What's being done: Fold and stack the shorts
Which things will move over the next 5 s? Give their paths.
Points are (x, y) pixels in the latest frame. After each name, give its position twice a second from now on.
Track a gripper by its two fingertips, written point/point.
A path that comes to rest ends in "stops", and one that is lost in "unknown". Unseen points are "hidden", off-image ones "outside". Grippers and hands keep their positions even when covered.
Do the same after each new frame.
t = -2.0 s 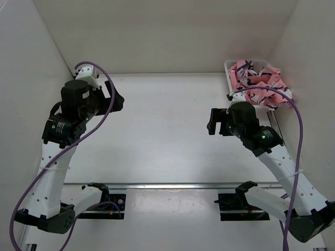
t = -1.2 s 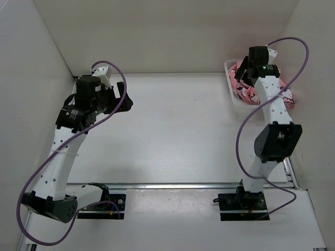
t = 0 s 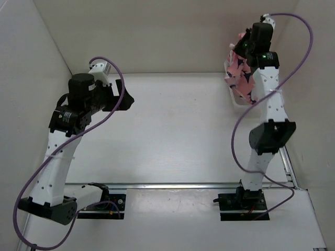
pink shark-print shorts: (244, 72) (187, 118) (173, 138) (173, 134) (175, 126) (176, 121) (172, 136) (172, 136) (172, 131) (169, 100) (166, 86)
robot's left gripper: (115, 99)/(133, 99) (100, 109)/(119, 105) (132, 129)/(144, 127) (153, 135)/(170, 134) (155, 127)/(169, 126) (110, 92)/(125, 86) (111, 119)/(126, 114) (136, 162)/(152, 159) (148, 160)/(148, 160) (142, 83)/(142, 83) (113, 105)/(130, 99)
robot's right gripper: (235, 47)/(235, 47) (184, 84)/(200, 84) (206, 122)/(223, 125) (200, 146)/(215, 152) (200, 125)/(200, 125) (175, 107)/(175, 107) (169, 128)/(180, 127) (187, 129)/(200, 133) (190, 127)/(191, 127) (193, 76)/(193, 76) (190, 111)/(201, 111)

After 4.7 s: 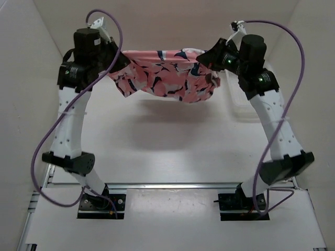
pink shark-print shorts: (165, 73) (166, 93) (166, 110) (166, 108) (166, 105) (167, 104) (170, 120) (170, 120) (170, 116) (176, 114) (178, 122)
robot's left gripper: (129, 61)/(129, 61) (118, 127)/(130, 122) (113, 136)/(121, 131) (120, 148)/(131, 140) (122, 131)/(122, 131) (113, 122)/(113, 122) (112, 153)/(121, 143) (118, 160)/(123, 153) (123, 146)/(123, 146) (120, 133)/(121, 132) (113, 149)/(124, 140)
robot's right gripper: (198, 58)/(198, 58) (205, 144)/(209, 145) (206, 141)/(213, 148) (198, 139)/(203, 147) (197, 122)/(197, 122) (209, 123)/(209, 123) (212, 140)/(222, 148) (210, 150)/(218, 158) (209, 146)/(209, 146) (216, 143)/(216, 143) (215, 145)/(225, 154)

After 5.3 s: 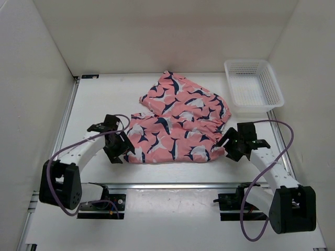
pink shark-print shorts: (178, 122) (178, 122) (180, 110) (175, 88) (147, 124) (152, 138) (157, 124) (161, 121) (166, 133) (167, 141) (167, 141)
robot's left gripper: (122, 162)/(134, 153) (133, 160)/(133, 160) (136, 140)/(136, 140) (106, 73)/(106, 73) (50, 87)/(50, 87) (89, 74)/(89, 74) (120, 75)/(120, 75) (120, 84)/(120, 84) (128, 134)/(128, 134) (122, 159)/(136, 149) (123, 163)/(135, 154)
robot's right gripper: (216, 145)/(226, 155) (214, 150)/(221, 159) (218, 137)/(218, 137) (236, 77)/(236, 77) (250, 96)/(250, 96) (226, 100)/(226, 100) (205, 96)/(205, 96) (205, 95)/(205, 95) (215, 126)/(215, 126) (217, 145)/(226, 150) (216, 147)/(225, 152)

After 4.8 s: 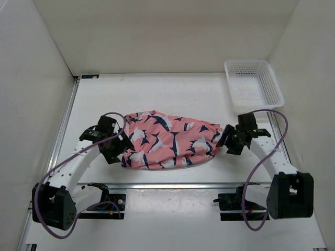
robot's left gripper: (121, 160)/(134, 150) (126, 165)/(132, 161) (131, 144)/(131, 144) (116, 116)/(116, 116) (115, 150)/(128, 141) (119, 141)/(133, 132) (121, 153)/(132, 147) (127, 146)/(127, 146) (123, 137)/(123, 137) (120, 151)/(133, 142) (123, 143)/(134, 137)
robot's right gripper: (217, 146)/(227, 151) (217, 145)/(222, 147) (220, 137)/(220, 137) (220, 124)/(220, 124) (215, 146)/(227, 153) (216, 139)/(226, 146) (216, 144)/(221, 148) (218, 141)/(218, 141) (223, 132)/(223, 132) (215, 150)/(228, 158) (210, 153)/(219, 162)

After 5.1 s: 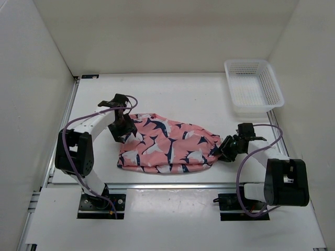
pink shark-print shorts: (165, 146) (177, 141) (174, 139) (163, 141) (159, 141) stops
robot's left gripper: (124, 142)/(134, 136) (126, 141)/(126, 141) (136, 144)/(136, 144) (137, 142)/(137, 142) (137, 142)/(137, 142) (126, 136)/(129, 133) (133, 120)/(133, 120) (141, 131)/(141, 131) (141, 116)/(141, 116) (131, 108)/(135, 106) (109, 128)/(127, 123)
robot's right gripper: (213, 154)/(216, 158) (227, 140)/(227, 140) (220, 129)/(220, 129) (166, 125)/(166, 125) (151, 134)/(151, 134) (139, 131)/(151, 129) (169, 130)/(169, 130) (174, 144)/(174, 144) (175, 115)/(176, 115) (171, 122)/(182, 122) (201, 112)/(218, 115)

